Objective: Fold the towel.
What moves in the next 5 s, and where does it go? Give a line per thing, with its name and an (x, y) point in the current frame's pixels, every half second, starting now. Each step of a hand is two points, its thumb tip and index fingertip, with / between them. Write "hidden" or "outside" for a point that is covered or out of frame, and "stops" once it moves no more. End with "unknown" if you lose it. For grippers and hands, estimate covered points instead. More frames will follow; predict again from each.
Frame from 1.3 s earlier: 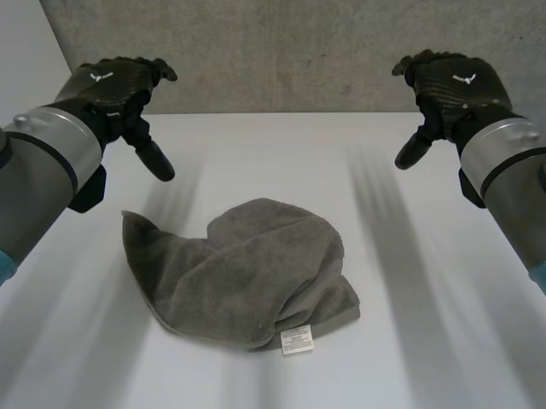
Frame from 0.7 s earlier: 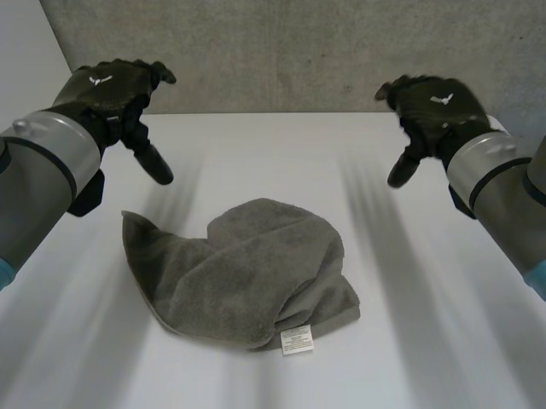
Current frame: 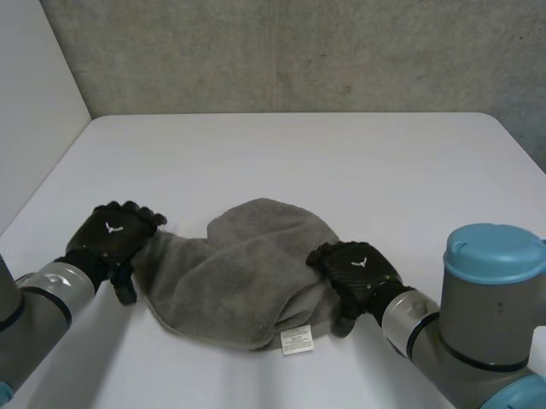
gray towel: (244, 276) (250, 208) (257, 140) (263, 72) (299, 236) (303, 243) (300, 242) (300, 242) (298, 239) (298, 240) (304, 249)
left robot hand: (130, 301)/(165, 222) (125, 216)/(147, 158) (120, 132)/(130, 94) (115, 47)/(113, 30) (158, 220)/(165, 192) (174, 217)/(181, 189) (156, 222)/(161, 194) (157, 226)/(162, 199) (156, 225)/(162, 198) (154, 222)/(160, 194) (157, 232)/(164, 203)
right robot hand: (339, 332)/(310, 262) (371, 244)/(346, 188) (403, 156)/(383, 113) (435, 68)/(420, 38) (424, 216)/(394, 208) (434, 240)/(398, 177) (378, 339)/(343, 285) (378, 328)/(351, 287) (394, 296)/(372, 266) (424, 257)/(405, 235) (428, 283)/(402, 235)

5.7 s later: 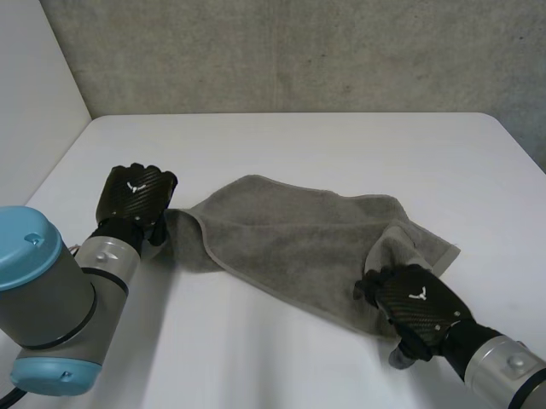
gray towel: (304, 249) (304, 249) (303, 245) (303, 245) (303, 245) (282, 217) (301, 230) (292, 165) (280, 160) (293, 215) (294, 213)
left robot hand: (159, 239)/(166, 210) (159, 240)/(166, 211) (159, 241)/(167, 212) (159, 241)/(167, 212) (159, 241)/(167, 212) (141, 192)/(148, 162) (168, 204)/(175, 182) (163, 115)/(170, 93) (156, 160)/(163, 134) (161, 241)/(169, 213) (162, 243)/(170, 217)
right robot hand: (396, 362)/(357, 296) (394, 351)/(363, 304) (399, 325)/(379, 302) (400, 325)/(379, 301) (400, 325)/(380, 300) (431, 209)/(404, 183) (422, 206)/(401, 192) (419, 126)/(400, 107) (415, 185)/(395, 167) (416, 275)/(401, 260) (423, 279)/(406, 259)

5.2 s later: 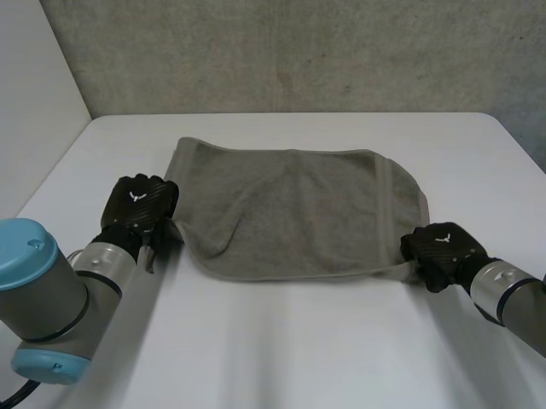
gray towel: (294, 212) (296, 208) (299, 195) (306, 170) (305, 151) (301, 108) (299, 194) (300, 203) (298, 208) (294, 210) (307, 211)
left robot hand: (162, 244)/(171, 218) (158, 262)/(170, 235) (144, 247)/(156, 217) (103, 168)/(115, 133) (131, 172)/(142, 145) outside (119, 191)/(135, 157) (143, 183)/(155, 156) (165, 180)/(174, 140) (157, 199)/(167, 125) (159, 229)/(165, 147)
right robot hand: (427, 280)/(409, 259) (462, 249)/(449, 229) (488, 222)/(476, 198) (524, 143)/(507, 112) (506, 166)/(484, 144) outside (496, 173)/(478, 153) (466, 169)/(452, 150) (438, 174)/(425, 139) (446, 208)/(428, 152) (476, 235)/(460, 196)

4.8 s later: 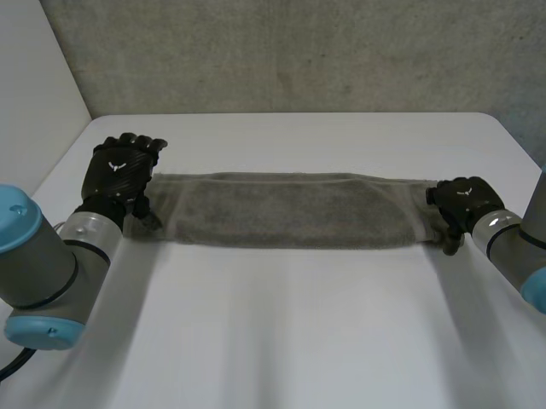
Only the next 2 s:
gray towel: (294, 210) (326, 213) (350, 215) (324, 219) (309, 222)
left robot hand: (158, 226)/(165, 144) (160, 233)/(166, 151) (160, 234)/(166, 153) (164, 240)/(172, 159) (166, 244)/(176, 163)
right robot hand: (449, 251)/(430, 202) (518, 210)/(505, 187) (333, 175)/(303, 149) (371, 223)/(348, 195) (394, 251)/(375, 222)

